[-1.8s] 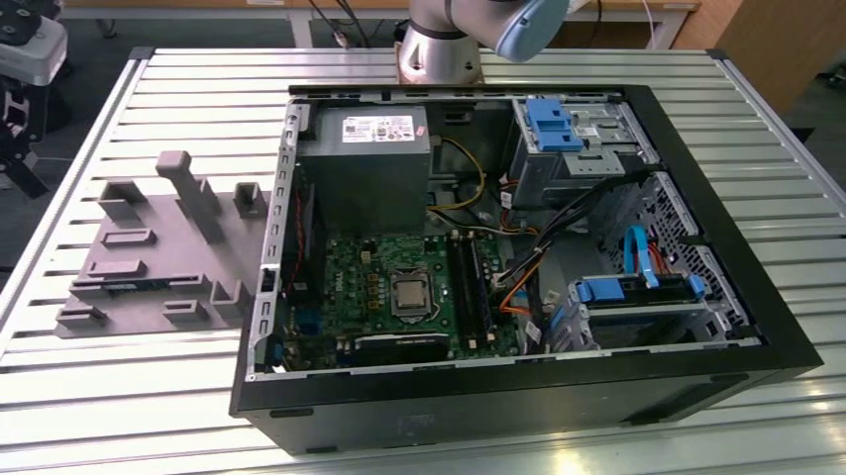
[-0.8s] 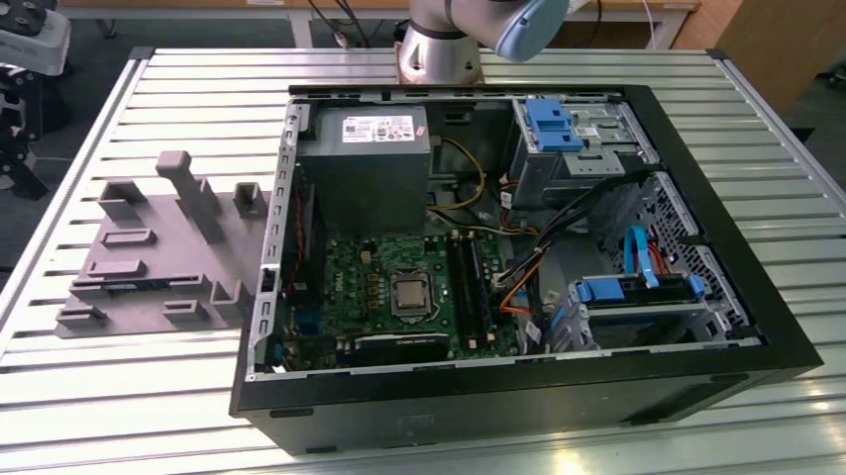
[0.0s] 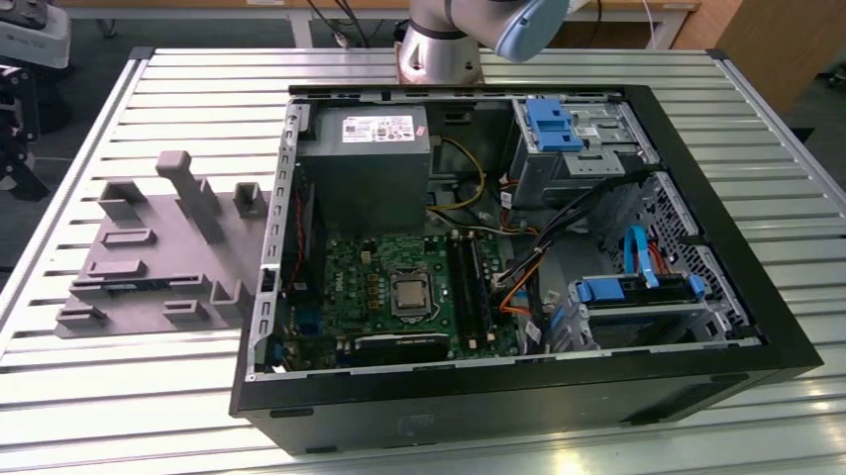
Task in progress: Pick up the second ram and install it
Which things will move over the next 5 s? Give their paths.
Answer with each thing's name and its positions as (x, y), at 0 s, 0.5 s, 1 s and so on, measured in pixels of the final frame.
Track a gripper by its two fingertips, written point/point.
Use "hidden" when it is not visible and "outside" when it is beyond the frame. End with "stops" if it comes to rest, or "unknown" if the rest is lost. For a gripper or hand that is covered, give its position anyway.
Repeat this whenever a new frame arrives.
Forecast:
black robot gripper: (46, 198)/(0, 175) (47, 198)/(1, 174) (47, 199)/(2, 172) (48, 199)/(5, 172) (48, 199)/(8, 172) (43, 210)/(38, 179) (42, 219)/(58, 185) (47, 227)/(66, 190) (52, 235)/(73, 194) (58, 239)/(79, 198) (64, 242)/(85, 203)

